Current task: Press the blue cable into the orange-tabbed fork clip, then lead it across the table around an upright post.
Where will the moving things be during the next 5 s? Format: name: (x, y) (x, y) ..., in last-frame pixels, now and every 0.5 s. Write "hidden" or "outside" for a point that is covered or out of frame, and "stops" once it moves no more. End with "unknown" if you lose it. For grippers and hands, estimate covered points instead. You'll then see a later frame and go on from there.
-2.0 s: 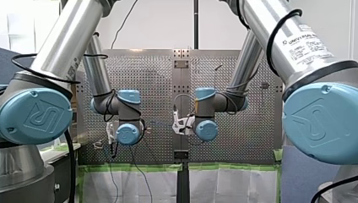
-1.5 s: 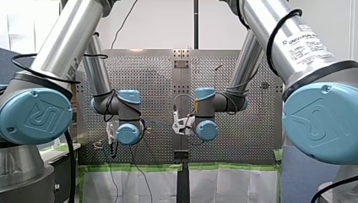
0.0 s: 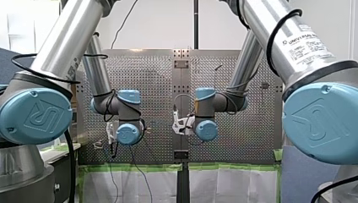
robot's left gripper: (141, 124) (141, 124) (141, 124) (141, 124) (141, 124) (141, 124) (141, 127) (142, 124) (139, 111) (137, 109) (133, 119)
robot's right gripper: (192, 120) (192, 120) (192, 120) (192, 120) (192, 119) (192, 119) (190, 123) (190, 122) (188, 103) (186, 106) (185, 118)

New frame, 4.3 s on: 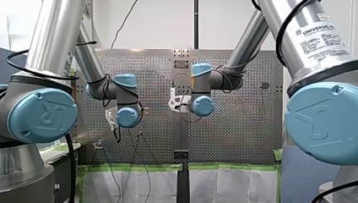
blue cable: (128, 160) (125, 164) (125, 166) (125, 168) (124, 170) (124, 170) stops
robot's left gripper: (138, 106) (134, 115) (130, 127) (130, 131) (129, 132) (129, 133) (134, 135) (129, 150) (129, 151) (129, 144) (130, 140)
robot's right gripper: (188, 101) (185, 113) (184, 125) (183, 132) (185, 131) (187, 136) (184, 136) (185, 140) stops

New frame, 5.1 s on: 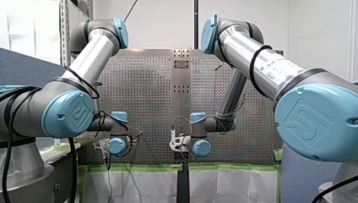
robot's left gripper: (129, 139) (128, 139) (128, 139) (128, 138) (127, 135) (127, 135) (127, 135) (127, 135) (124, 141) (127, 148) (125, 150)
robot's right gripper: (183, 139) (186, 139) (186, 140) (187, 146) (188, 145) (190, 140) (194, 135) stops

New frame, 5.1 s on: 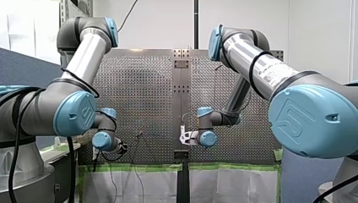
robot's left gripper: (125, 149) (127, 139) (130, 138) (132, 138) (133, 138) (135, 139) (143, 136) (147, 133) (146, 135) (145, 139) (144, 136)

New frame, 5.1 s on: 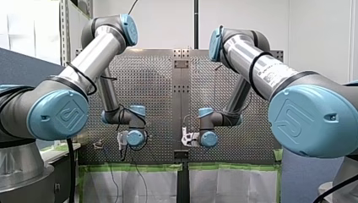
blue cable: (126, 169) (126, 169) (127, 168) (127, 168) (127, 168) (129, 165) (131, 160) (131, 155) (132, 150) (131, 147) (131, 144)
robot's left gripper: (144, 135) (147, 134) (147, 134) (145, 135) (147, 135) (155, 130) (164, 115) (163, 100) (161, 84) (163, 76) (164, 64)
robot's right gripper: (196, 138) (196, 138) (196, 138) (196, 138) (196, 138) (196, 130) (195, 113) (195, 94) (196, 76) (197, 70) (198, 63)

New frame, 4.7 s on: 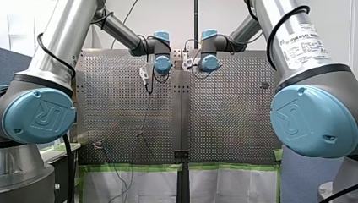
blue cable: (130, 145) (131, 143) (131, 141) (131, 139) (132, 138) (134, 138) (136, 139) (138, 140) (140, 140) stops
robot's left gripper: (163, 70) (165, 60) (168, 54) (172, 48) (184, 53) (193, 60) (195, 51) (198, 61) (203, 65) (203, 68) (202, 71)
robot's right gripper: (197, 66) (198, 61) (203, 56) (211, 54) (217, 51) (222, 51) (227, 52) (232, 52) (236, 52) (239, 56) (242, 63)

